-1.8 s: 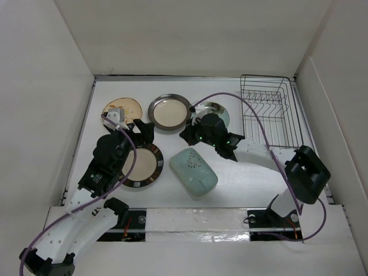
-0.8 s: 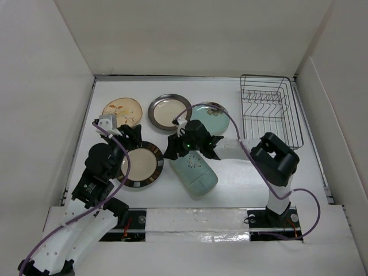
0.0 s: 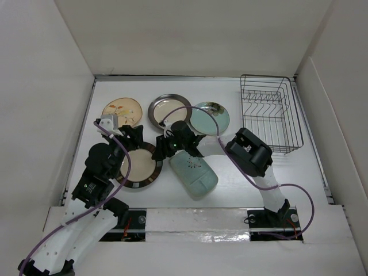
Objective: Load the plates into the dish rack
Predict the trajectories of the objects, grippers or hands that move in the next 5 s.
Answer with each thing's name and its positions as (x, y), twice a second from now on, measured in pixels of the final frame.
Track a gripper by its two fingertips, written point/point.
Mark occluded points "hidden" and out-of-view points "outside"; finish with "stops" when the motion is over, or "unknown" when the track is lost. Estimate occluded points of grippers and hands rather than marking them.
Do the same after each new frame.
cream plate with dark striped rim: (138, 164) (133, 170) (164, 113) (247, 93) (306, 81) (297, 88) (290, 94) (286, 95) stops
robot's left gripper: (130, 125)/(141, 125) (129, 125)/(141, 125) (124, 125)/(136, 125) (127, 129)/(138, 131) (125, 133)/(135, 136) (125, 133)/(136, 137) (125, 133)/(136, 137) (125, 133)/(136, 136) (131, 132)/(133, 133) (128, 131)/(136, 132) (128, 132)/(137, 133)
robot's right gripper: (152, 159)/(156, 156) (149, 158)/(149, 158) (187, 107)/(187, 107) (293, 82)/(293, 82) (322, 79)/(322, 79) (312, 83)/(312, 83) (301, 93)/(301, 93) (297, 83)/(312, 85) (219, 69)/(219, 69) (182, 126)/(191, 128) (209, 126)/(217, 133)

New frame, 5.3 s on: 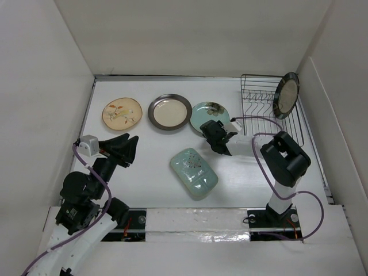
round teal flower plate: (210, 118) (209, 116) (209, 114) (209, 112) (215, 114) (212, 109) (244, 92) (289, 79) (289, 81) (275, 88) (282, 85)
robot's right gripper: (209, 133)/(216, 140) (206, 128)/(209, 133) (211, 129)/(212, 131) (218, 123)/(218, 123) (228, 119)/(228, 119) (229, 110)/(229, 110) (260, 93)/(260, 93) (308, 82)/(308, 82) (309, 71)/(309, 71) (284, 78)/(284, 78) (298, 70)/(298, 70)

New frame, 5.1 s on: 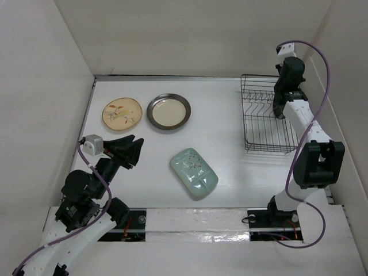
round teal flower plate: (283, 85) (281, 91) (279, 98) stops
cream plate with gray rim: (168, 112) (168, 112) (168, 112) (168, 112) (168, 112) (168, 112) (165, 112) (202, 92) (263, 70) (279, 87) (280, 88)
robot's left gripper: (134, 135)/(142, 138) (134, 135)/(142, 138) (134, 135)/(142, 138) (135, 134)/(144, 137) (139, 133)/(141, 134) (139, 131)/(147, 132) (140, 130)/(149, 131) (140, 130)/(149, 131) (140, 131)/(149, 133) (138, 132)/(146, 134) (137, 132)/(146, 135)
robot's right gripper: (299, 70)/(299, 70) (295, 80)/(295, 80) (291, 89)/(291, 89) (285, 82)/(300, 86) (219, 79)/(219, 79) (184, 112)/(194, 116) (181, 115)/(181, 115) (197, 98)/(197, 98) (285, 70)/(285, 70) (294, 82)/(294, 82) (294, 81)/(294, 81)

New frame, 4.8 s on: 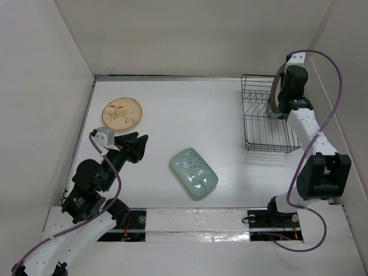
cream plate with gray rim: (281, 87) (279, 88) (274, 94) stops
tan plate with bird pattern: (122, 114) (122, 114) (122, 114) (122, 114) (122, 114) (122, 114) (122, 114) (122, 114) (123, 115) (137, 117) (191, 85)
robot's right gripper: (295, 83)/(295, 83) (291, 82)/(291, 82) (285, 89)/(285, 89) (273, 89)/(289, 92) (212, 74)/(212, 74) (149, 110)/(156, 113) (137, 114)/(144, 119) (137, 115)/(140, 118) (139, 118)/(139, 118) (155, 116)/(155, 116) (209, 87)/(209, 87)

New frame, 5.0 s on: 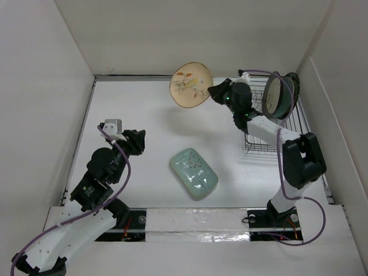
tan plate with bird pattern: (191, 85) (265, 68) (271, 76) (264, 85) (267, 85) (263, 92) (260, 98) stops
robot's left gripper: (136, 130)/(144, 130) (140, 131)/(148, 132) (138, 132)/(146, 133) (138, 132)/(146, 133) (139, 132)/(147, 133) (139, 132)/(147, 133) (140, 132)/(148, 133) (142, 131)/(150, 132) (148, 132)/(150, 132) (145, 131)/(152, 132) (144, 131)/(153, 132)
robot's right gripper: (209, 87)/(209, 87) (279, 73)/(279, 73) (289, 71)/(289, 71) (276, 77)/(276, 77) (280, 75)/(280, 75) (277, 82)/(277, 82) (267, 90)/(275, 92) (257, 79)/(257, 79) (203, 153)/(214, 149) (200, 169)/(206, 167) (197, 165)/(197, 165)

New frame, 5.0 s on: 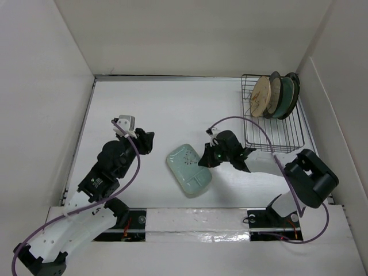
rectangular pale green plate: (189, 169) (206, 79) (237, 75) (256, 78) (256, 87) (253, 91) (255, 93) (253, 101) stops
robot's right gripper: (198, 163)/(198, 163) (220, 79)/(220, 79) (252, 70)/(252, 70) (268, 75)/(268, 75) (265, 84)/(265, 84) (263, 85)/(263, 85) (265, 87)/(265, 87) (258, 96)/(258, 96) (250, 97)/(267, 95) (202, 102)/(219, 97) (183, 145)/(196, 137)

